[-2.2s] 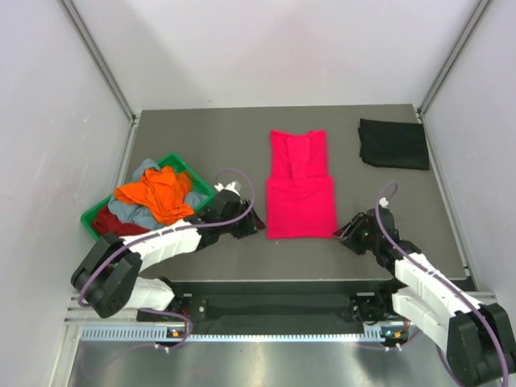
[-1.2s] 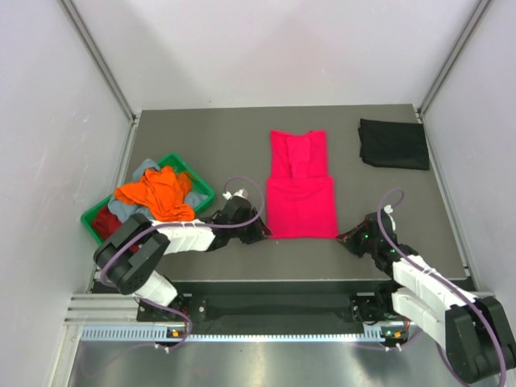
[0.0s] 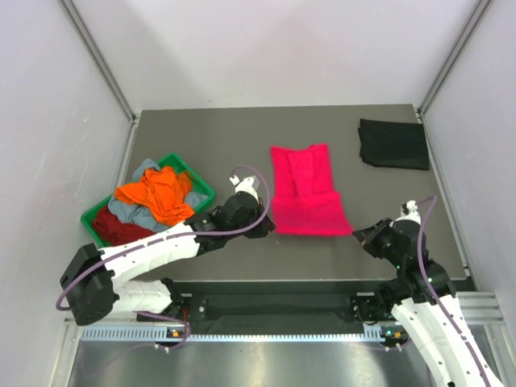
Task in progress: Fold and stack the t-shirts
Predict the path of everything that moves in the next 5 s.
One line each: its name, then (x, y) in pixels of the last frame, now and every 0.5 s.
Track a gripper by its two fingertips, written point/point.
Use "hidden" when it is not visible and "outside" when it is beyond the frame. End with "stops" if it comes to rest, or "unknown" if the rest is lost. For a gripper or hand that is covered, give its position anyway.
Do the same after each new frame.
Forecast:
pink t-shirt: (306, 193) (306, 184) (305, 177) (303, 168) (299, 159) (296, 154) stops
robot's left gripper: (275, 227)/(275, 227) (275, 191)/(275, 191) (273, 152)/(273, 152) (278, 135)/(278, 135) (269, 132)/(269, 132) (267, 127)/(267, 127) (265, 125)/(265, 125) (265, 127)/(265, 127) (264, 128)/(266, 127) (253, 120)/(259, 119) (261, 158)/(267, 157)
robot's right gripper: (355, 232)/(355, 232) (350, 196)/(350, 196) (339, 154)/(339, 154) (334, 137)/(334, 137) (328, 131)/(328, 131) (323, 125)/(331, 130) (319, 153)/(328, 157) (318, 169)/(321, 171) (319, 169)/(322, 171) (319, 163)/(326, 166) (317, 167)/(325, 170)

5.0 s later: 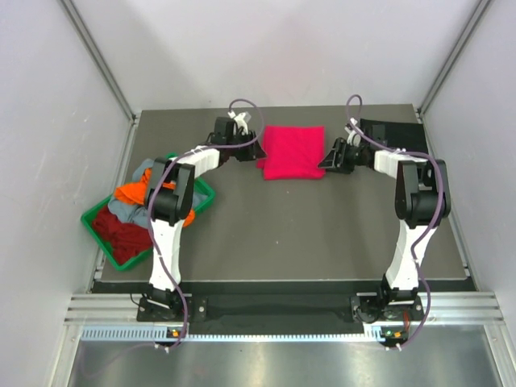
pink t-shirt: (293, 152) (293, 152) (293, 157) (293, 166) (293, 176) stops
robot's left gripper: (261, 157)/(267, 156) (258, 158)/(267, 158) (265, 161)/(270, 161) (267, 184)/(267, 184) (257, 180)/(265, 179) (267, 164)/(273, 163) (269, 156)/(275, 155) (266, 158)/(274, 158) (275, 206)/(281, 206) (256, 191)/(267, 192) (258, 187)/(269, 188)
robot's right gripper: (317, 167)/(325, 169) (316, 171)/(323, 174) (316, 174)/(321, 176) (320, 196)/(322, 197) (323, 190)/(331, 193) (320, 156)/(322, 157) (322, 157)/(324, 159) (333, 163)/(339, 166) (321, 207)/(326, 210) (324, 194)/(332, 196) (323, 192)/(332, 195)

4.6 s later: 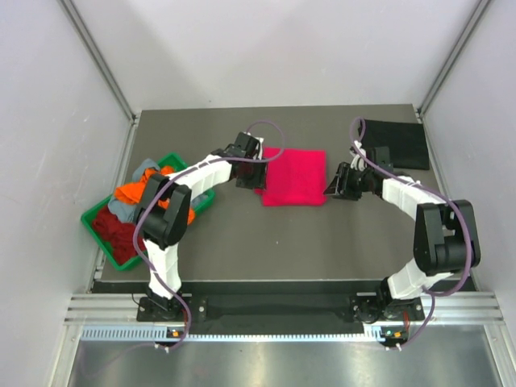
robot's left gripper: (253, 188)/(266, 189) (260, 188)/(270, 188) (267, 188)/(268, 187) (257, 186)/(268, 185) (258, 185)/(270, 186) (257, 189)/(270, 189) (259, 188)/(272, 188) (267, 187)/(274, 187) (269, 189)/(277, 189) (261, 190)/(272, 189) (262, 189)/(272, 189)
robot's right gripper: (324, 193)/(332, 196) (323, 193)/(331, 195) (318, 195)/(325, 197) stops

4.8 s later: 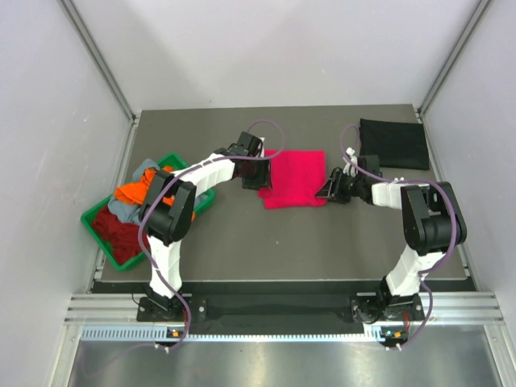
robot's left gripper: (260, 189)/(272, 189) (263, 191)/(273, 190) (258, 189)/(271, 189) (265, 190)/(272, 190) (273, 192)/(273, 192) (269, 194)/(269, 194) (270, 191)/(270, 191) (271, 185)/(271, 185) stops

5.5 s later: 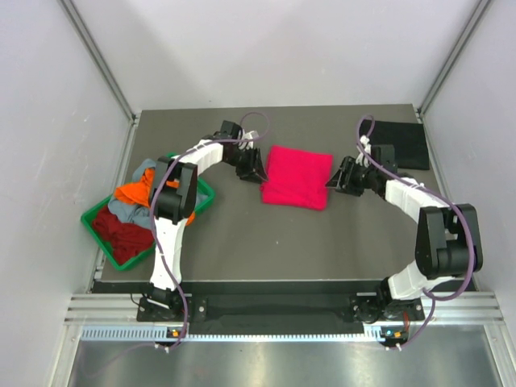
pink t-shirt: (297, 178) (297, 178) (297, 178) (297, 178) (297, 178) (296, 178) (296, 179) (307, 176) (326, 172) (359, 158) (381, 143)
robot's left gripper: (261, 182)/(267, 180) (259, 181)/(265, 179) (264, 185)/(265, 185) (264, 171)/(271, 169) (271, 164)/(272, 164) (271, 164)/(271, 164) (271, 165)/(271, 165) (267, 166)/(269, 164) (259, 164)/(263, 162) (261, 171)/(266, 170) (268, 179)/(273, 178)
robot's right gripper: (327, 185)/(336, 188) (329, 171)/(340, 175) (325, 169)/(336, 174) (320, 163)/(330, 167) (319, 163)/(329, 168) (320, 164)/(330, 170) (317, 167)/(325, 171) (324, 168)/(324, 168) (341, 153)/(341, 153) (380, 137)/(380, 137) (398, 121)/(398, 121)

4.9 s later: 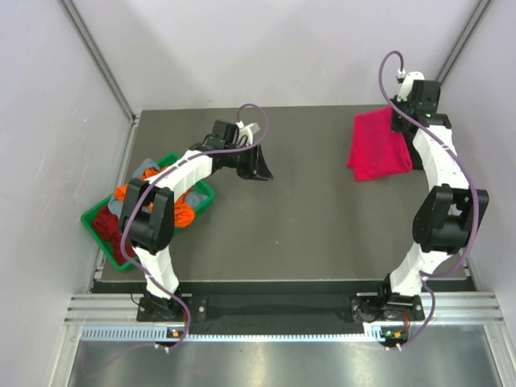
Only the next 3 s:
pink t-shirt: (380, 144) (393, 136) (394, 140) stops
robot's left gripper: (268, 179)/(273, 178) (269, 180)/(274, 179) (271, 184)/(276, 184) (270, 175)/(275, 175) (247, 164)/(267, 168) (239, 179)/(260, 182) (240, 177)/(260, 180)
robot's right gripper: (395, 123)/(395, 123) (412, 114)/(413, 114) (415, 126)/(417, 126) (408, 115)/(431, 122) (335, 171)/(360, 174) (332, 185)/(354, 191) (334, 180)/(356, 185)

